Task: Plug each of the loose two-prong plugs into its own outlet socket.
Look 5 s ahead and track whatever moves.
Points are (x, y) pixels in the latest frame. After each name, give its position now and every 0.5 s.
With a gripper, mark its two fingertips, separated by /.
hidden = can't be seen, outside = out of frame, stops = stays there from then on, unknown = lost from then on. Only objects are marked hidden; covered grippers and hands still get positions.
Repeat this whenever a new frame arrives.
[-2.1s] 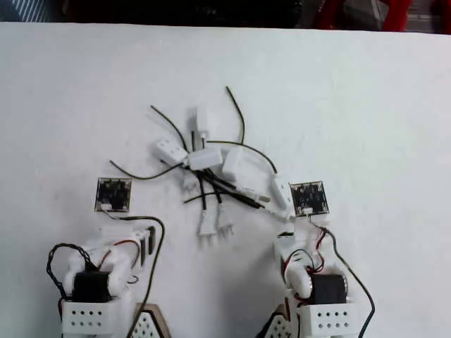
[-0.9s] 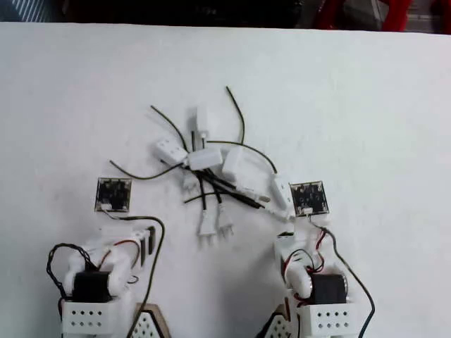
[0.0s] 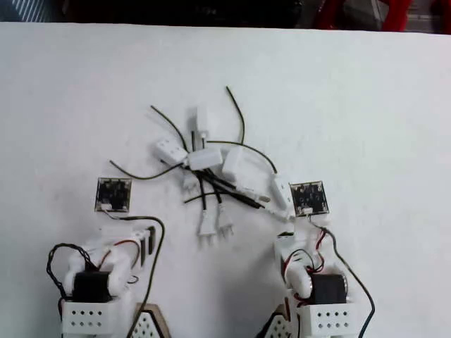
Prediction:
white two-prong plug with black cord: (224, 220) (224, 220) (224, 220) (224, 220) hidden (224, 220) (224, 221) (227, 227) (233, 238) (235, 245) (234, 250)
white two-prong plug with black cord: (206, 226) (206, 226) (206, 226) (206, 226) (206, 226) (206, 226) (206, 226) (206, 228) (206, 234) (207, 240) (207, 239)
left gripper: (141, 229)/(151, 227) (137, 221)/(149, 219) (121, 215)/(132, 213) stops
right gripper: (283, 234)/(292, 233) (283, 234)/(292, 233) (279, 216)/(287, 212) (247, 204)/(258, 198) (216, 211)/(231, 199) (211, 225)/(228, 207) (208, 220)/(228, 206) (208, 215)/(229, 205) (215, 220)/(235, 208) (227, 223)/(245, 208) (234, 221)/(252, 206)

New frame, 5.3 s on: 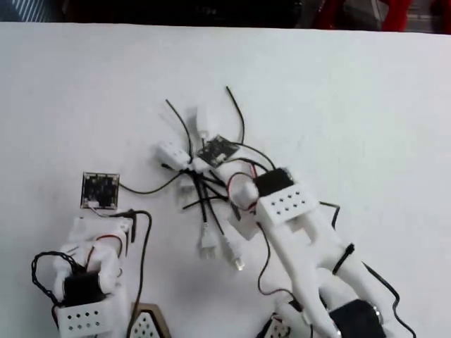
white two-prong plug with black cord: hidden hidden (278, 220) (276, 220) (275, 220) (274, 220) (275, 220) (277, 220) hidden (230, 189) (201, 201)
left gripper: (120, 213)/(132, 210) (120, 213)/(132, 210) (120, 213)/(132, 210) (120, 213)/(132, 210) (120, 213)/(132, 210) (120, 213)/(132, 210) (120, 213)/(132, 210) (120, 213)/(132, 210) (120, 213)/(132, 210) (109, 187)/(130, 186) (128, 156)/(155, 159)
right gripper: (238, 220)/(256, 205) (260, 208)/(279, 198) (265, 217)/(283, 204) (268, 220)/(284, 206) (269, 222)/(283, 208) (268, 222)/(280, 210) (271, 224)/(278, 215) (274, 224)/(281, 215) (278, 220)/(286, 211) (235, 201)/(246, 192) (194, 203)/(206, 195)

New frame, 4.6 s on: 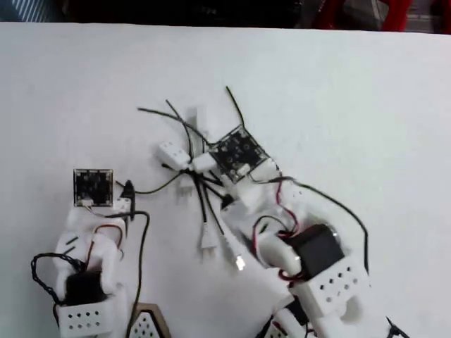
white outlet socket with black cord: (204, 120) (204, 120) (204, 120) (204, 120) (204, 120) hidden (197, 120) (195, 121) stops
white two-prong plug with black cord: (230, 189) (194, 204) (222, 186) (251, 167) (280, 149) (292, 144) (297, 143) (296, 144) (283, 150) (256, 161) (243, 168)
left gripper: (106, 181)/(129, 180) (133, 150)/(161, 154) (140, 156)/(169, 163) (148, 162)/(177, 173) (155, 168)/(185, 183) (189, 153)/(212, 169) (204, 149)/(221, 168) (201, 151)/(213, 168) (191, 163)/(200, 178) (175, 193)/(185, 211) (163, 200)/(172, 219)
right gripper: (223, 197)/(235, 188) (187, 204)/(198, 196) (215, 182)/(226, 178) (244, 161)/(254, 159) (272, 139)/(283, 141) (285, 134)/(296, 137) (290, 133)/(300, 136) (288, 134)/(298, 137) (274, 141)/(285, 142) (247, 154)/(258, 154) (234, 162)/(244, 161)

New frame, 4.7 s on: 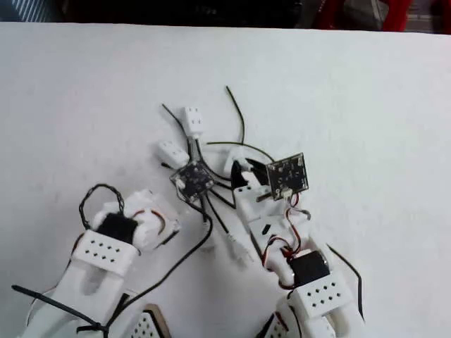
white outlet socket with black cord: hidden hidden (156, 196) (156, 198) (154, 200) (153, 201) (153, 201) (154, 202) (154, 202) (157, 200) (192, 134)
white two-prong plug with black cord: (245, 166) (241, 170) (238, 174) (221, 177) hidden hidden hidden hidden hidden hidden (230, 87)
left gripper: (169, 205)/(179, 225) (159, 197)/(168, 215) (150, 190)/(157, 205) (119, 182)/(142, 185) (83, 182)/(117, 177) (70, 183)/(106, 175) stops
right gripper: (236, 160)/(247, 158) (232, 164)/(243, 162) (228, 169)/(239, 166) (213, 175)/(224, 170) (181, 182)/(192, 175) (162, 192)/(172, 184) (159, 199)/(169, 191) (159, 200)/(169, 192) (160, 200)/(170, 193) (162, 199)/(172, 191) (200, 136)/(210, 129)

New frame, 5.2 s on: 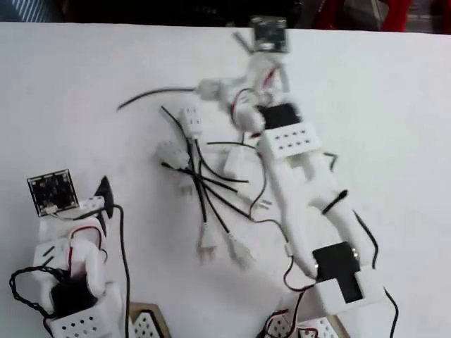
white outlet socket with black cord: (214, 90) (284, 82) (282, 94) (280, 102) stops
white two-prong plug with black cord: (230, 87) (297, 80) hidden hidden (293, 99) stops
right gripper: (225, 95)/(235, 88) (291, 84)/(303, 82) (271, 97)/(300, 92) (251, 121)/(286, 112) (235, 158)/(262, 142) (235, 172)/(260, 158) (235, 186)/(258, 173) (237, 196)/(257, 184) (242, 198)/(256, 187) (247, 199)/(255, 190) (250, 194)/(258, 185)

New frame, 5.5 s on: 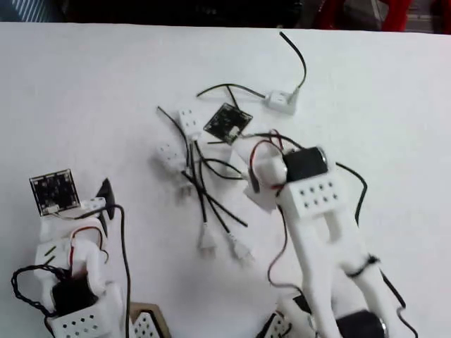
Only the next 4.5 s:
white two-prong plug with black cord: (256, 182) (216, 191) (179, 208) (177, 215) (185, 216) (211, 184) (230, 162) (242, 152) stops
left gripper: (72, 184)/(108, 177) (78, 181)/(114, 176) (98, 175)/(134, 173) (130, 170)/(164, 181) (146, 178)/(179, 195) (130, 178)/(164, 184) (127, 174)/(163, 180) (137, 156)/(187, 160) (141, 154)/(178, 155) (143, 154)/(172, 152)
right gripper: (254, 189)/(261, 180) (211, 197)/(221, 187) (172, 212)/(185, 202) (169, 223)/(182, 215) (178, 222)/(190, 216) (199, 182)/(216, 177) (219, 157)/(237, 157) (232, 146)/(249, 146) stops

